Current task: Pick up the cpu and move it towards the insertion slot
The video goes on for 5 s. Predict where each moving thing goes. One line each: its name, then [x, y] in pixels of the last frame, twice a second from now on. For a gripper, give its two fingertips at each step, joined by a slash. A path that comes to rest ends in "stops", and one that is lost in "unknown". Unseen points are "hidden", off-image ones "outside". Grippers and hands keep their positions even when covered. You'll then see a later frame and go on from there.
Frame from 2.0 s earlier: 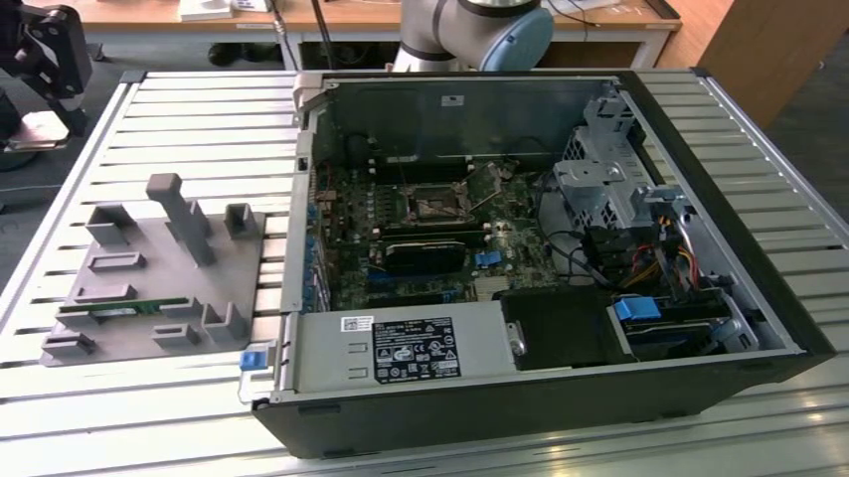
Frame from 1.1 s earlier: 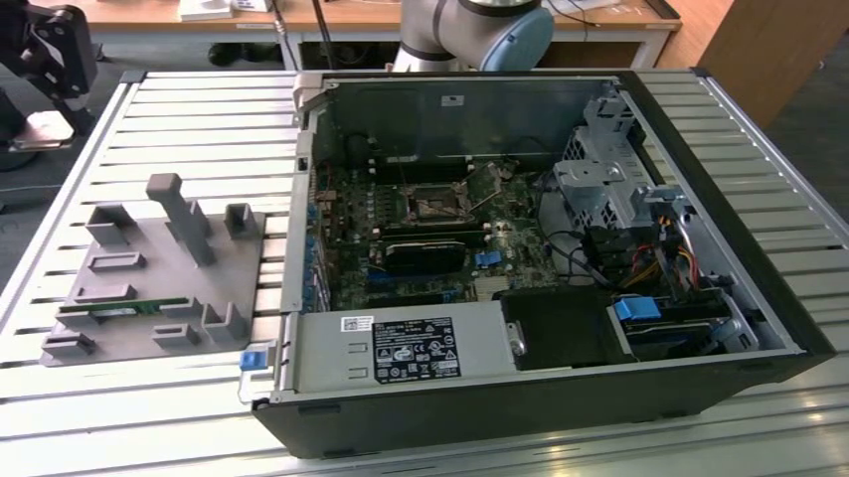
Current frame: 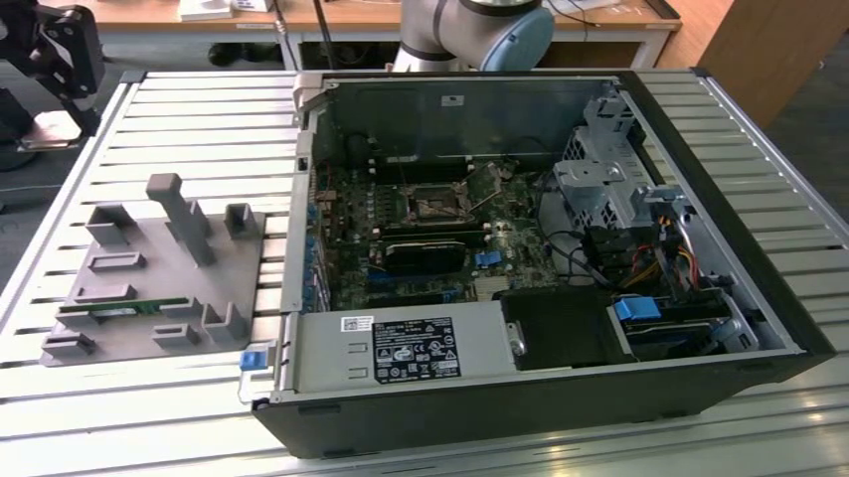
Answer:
square metal cpu: [50, 130] [54, 130] [58, 130] [62, 130] [65, 130] [70, 129] [75, 129] [81, 129] [88, 129] [94, 129] [101, 129]
gripper: [86, 127]/[29, 130] [90, 127]/[32, 129] [93, 127]/[35, 129] [95, 127]/[38, 129] [99, 127]/[41, 129] [102, 127]/[45, 129] [108, 127]/[51, 129] [113, 126]/[56, 129] [121, 126]/[64, 129] [128, 126]/[72, 128] [135, 126]/[79, 128]

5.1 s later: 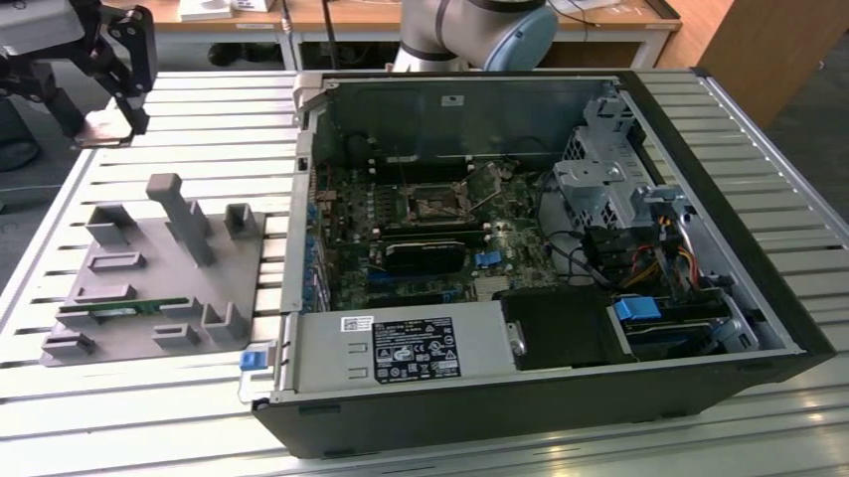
square metal cpu: [102, 129] [107, 129] [112, 129] [117, 129] [123, 129] [129, 128] [135, 127] [144, 127] [152, 127] [161, 127] [169, 127]
gripper: [136, 126]/[80, 128] [141, 126]/[85, 128] [145, 126]/[90, 128] [150, 125]/[94, 128] [155, 125]/[100, 128] [161, 125]/[106, 127] [168, 125]/[113, 127] [176, 125]/[121, 127] [184, 124]/[130, 127] [192, 124]/[138, 127] [200, 124]/[146, 126]

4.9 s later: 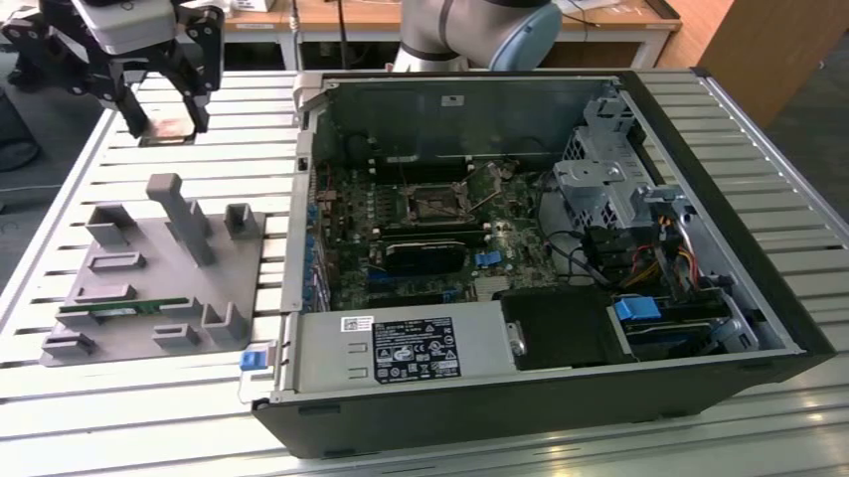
square metal cpu: [167, 127] [176, 126] [185, 126] [196, 125] [206, 125] [217, 123] [225, 122] [235, 120] [244, 117] [252, 115] [261, 113]
gripper: [198, 124]/[144, 126] [206, 124]/[152, 126] [215, 124]/[161, 126] [226, 123]/[172, 126] [237, 123]/[184, 125] [246, 122]/[194, 125] [254, 121]/[202, 123] [263, 118]/[211, 121] [273, 116]/[222, 118] [281, 114]/[230, 116] [289, 112]/[238, 114]

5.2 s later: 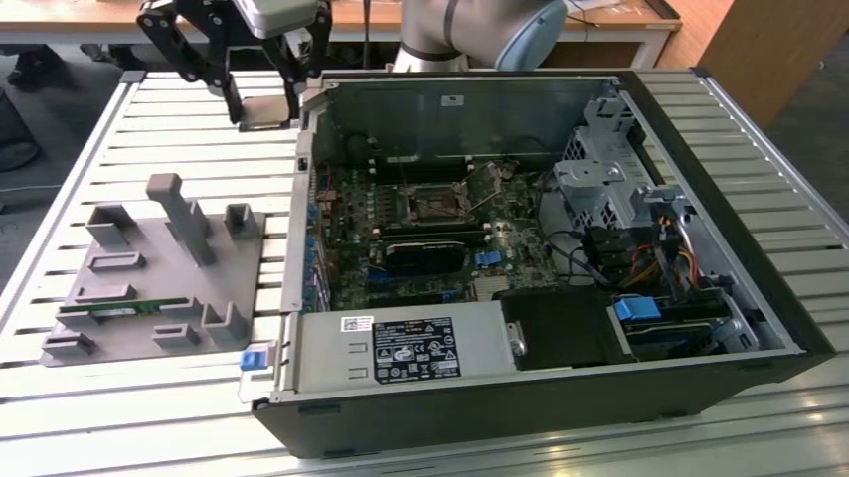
square metal cpu: [264, 113] [271, 111] [279, 109] [285, 108] [291, 107] [297, 106] [304, 105] [311, 104] [319, 102] [327, 101] [336, 99]
gripper: [291, 111]/[241, 113] [299, 110]/[249, 112] [306, 109]/[256, 111] [312, 108]/[263, 110] [319, 107]/[270, 109] [324, 106]/[276, 107] [330, 104]/[282, 106] [335, 103]/[287, 105] [342, 102]/[295, 103] [351, 100]/[304, 102] [360, 99]/[313, 101]

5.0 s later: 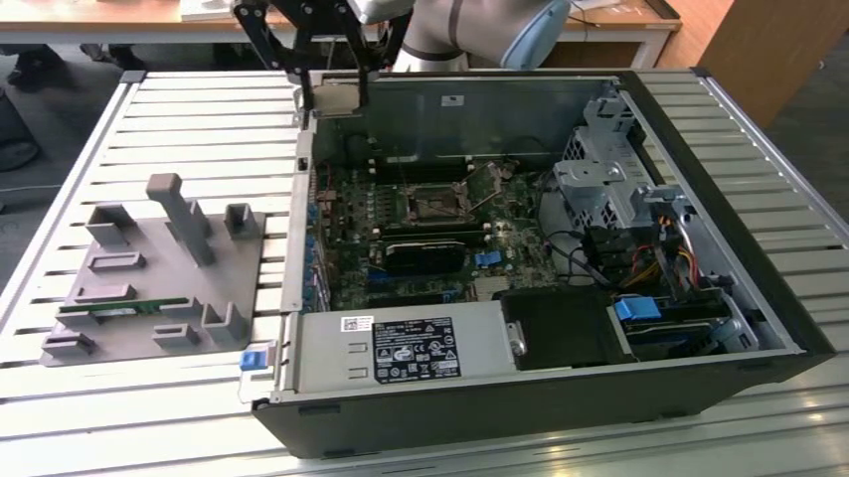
square metal cpu: [336, 99] [344, 98] [353, 96] [362, 95] [370, 93] [376, 93] [379, 92] [386, 91] [393, 90] [401, 89] [406, 88]
gripper: [360, 99]/[313, 101] [368, 98]/[321, 99] [377, 96]/[331, 98] [384, 94]/[338, 95] [393, 92]/[347, 94] [397, 92]/[352, 93] [401, 92]/[357, 93] [408, 92]/[364, 92] [415, 91]/[371, 91] [422, 90]/[378, 89] [428, 88]/[384, 88]

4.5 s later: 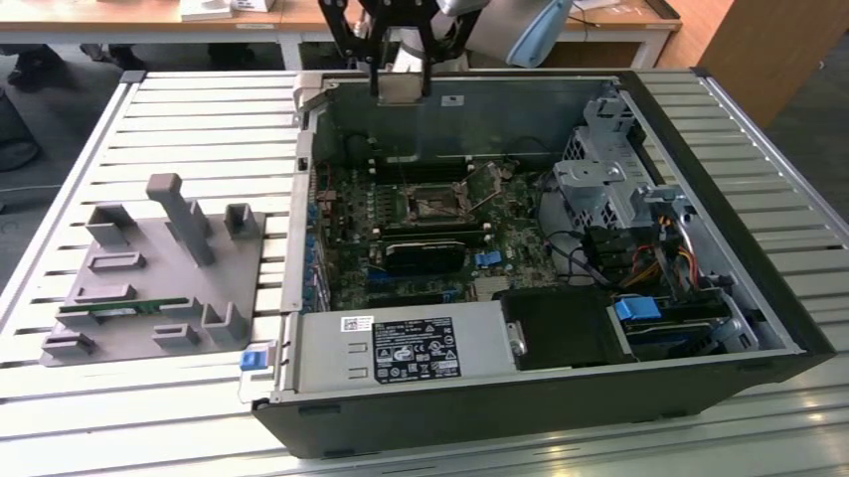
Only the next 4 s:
square metal cpu: [401, 89] [406, 88] [413, 87] [419, 86] [427, 84] [435, 82] [441, 80] [445, 77] [448, 74]
gripper: [422, 90]/[378, 89] [428, 88]/[384, 88] [434, 87]/[391, 86] [442, 86]/[400, 86] [450, 85]/[408, 84] [456, 83]/[414, 82] [460, 80]/[419, 79] [464, 78]/[423, 77] [468, 76]/[427, 75]

